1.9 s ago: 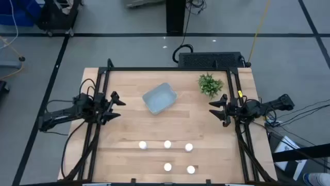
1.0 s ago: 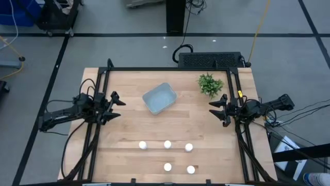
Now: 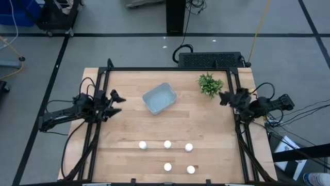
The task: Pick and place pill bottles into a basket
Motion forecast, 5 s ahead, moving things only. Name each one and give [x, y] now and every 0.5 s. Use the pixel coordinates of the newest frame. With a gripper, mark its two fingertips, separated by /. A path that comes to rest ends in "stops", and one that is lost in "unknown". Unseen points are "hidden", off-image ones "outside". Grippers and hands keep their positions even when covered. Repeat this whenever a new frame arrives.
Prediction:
white pill bottle: [189, 148] [189, 148] [189, 148] [189, 148] hidden hidden hidden hidden hidden hidden [178, 131]
robot's left gripper: [126, 98]/[122, 107] [114, 78]/[107, 77] [113, 77]/[105, 75] [115, 79]/[107, 77] stops
robot's right gripper: [223, 93]/[217, 93] [225, 89]/[219, 90] [220, 92]/[215, 92] [183, 134]/[184, 130] [188, 147]/[191, 139] [188, 147]/[192, 141] [187, 149]/[192, 142] [187, 152]/[192, 145] [187, 151]/[191, 146] [187, 150]/[190, 145] [178, 133]/[181, 130]

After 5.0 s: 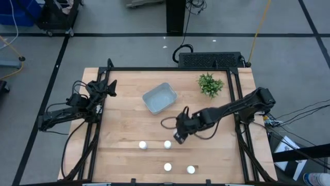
white pill bottle: [178, 131] [166, 105] [163, 84] hidden hidden hidden hidden hidden hidden hidden hidden
robot's right gripper: [178, 133]/[181, 130] [163, 102]/[166, 99] [163, 86]/[166, 84] [164, 84]/[167, 80] [167, 97]/[169, 93] [169, 97]/[171, 93] [168, 99]/[169, 94] [170, 99]/[170, 95] [169, 101]/[170, 96] stops

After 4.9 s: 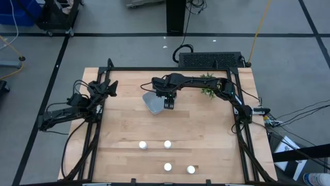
robot's left gripper: [118, 81]/[111, 80] [118, 81]/[111, 80] [119, 82]/[111, 80] [119, 83]/[112, 82] [114, 85]/[105, 87] [129, 93]/[126, 97] [139, 117]/[139, 123] [141, 130]/[144, 137] [145, 138]/[148, 145] [139, 140]/[144, 148] [140, 140]/[146, 150]
robot's right gripper: [169, 102]/[170, 96] [168, 102]/[169, 94] [165, 100]/[168, 92] [166, 116]/[168, 107] [162, 124]/[166, 115] [163, 112]/[167, 104] [169, 100]/[171, 93] [184, 96]/[182, 90] [186, 102]/[184, 96] stops

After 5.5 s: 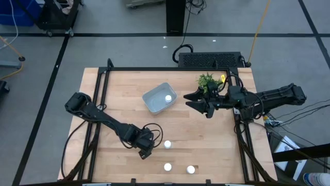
white pill bottle: hidden hidden hidden hidden [151, 116] [150, 93] [151, 87] hidden hidden hidden hidden
robot's left gripper: [140, 141]/[146, 150] [141, 142]/[146, 150] [142, 143]/[145, 148] [145, 138]/[149, 143] [148, 112]/[152, 115] [148, 89]/[152, 92] [146, 84]/[149, 87] [148, 88]/[151, 92] [151, 90]/[153, 95] [153, 94]/[156, 98] [157, 92]/[160, 97]
robot's right gripper: [186, 102]/[183, 97] [186, 102]/[183, 97] [186, 102]/[183, 97] [186, 102]/[184, 96] [186, 101]/[184, 96] [186, 97]/[185, 91] [187, 92]/[186, 87] stops

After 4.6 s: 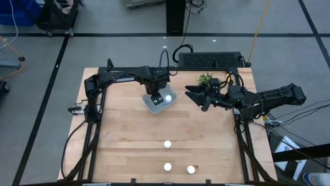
robot's left gripper: [154, 94]/[156, 99] [157, 90]/[160, 95] [157, 91]/[158, 93] [154, 93]/[153, 98] [160, 98]/[158, 103] [160, 99]/[157, 104] [162, 96]/[159, 103] [156, 95]/[156, 103] [153, 98]/[159, 103] [159, 100]/[165, 105] [158, 103]/[164, 107]

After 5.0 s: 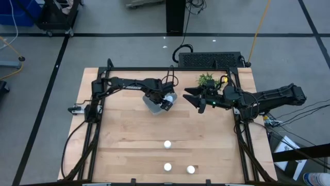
white pill bottle: [162, 101] hidden [163, 98] [164, 97] [163, 98] [163, 97] [162, 97] hidden hidden [160, 94] [159, 93]
robot's left gripper: [158, 103]/[164, 107] [158, 103]/[162, 106] [157, 102]/[159, 103] [155, 104]/[160, 108] [157, 94]/[164, 96] [160, 96]/[167, 99] [157, 98]/[164, 101] [157, 98]/[163, 102] [157, 98]/[161, 102] [152, 99]/[155, 102] [151, 96]/[154, 100]
robot's right gripper: [183, 95]/[184, 89] [183, 95]/[184, 89] [183, 95]/[184, 90] [183, 96]/[184, 90] [183, 96]/[184, 90] [183, 96]/[184, 90] [183, 96]/[184, 90] [183, 96]/[184, 90] [183, 96]/[184, 90] [183, 96]/[184, 90] [183, 101]/[183, 94]

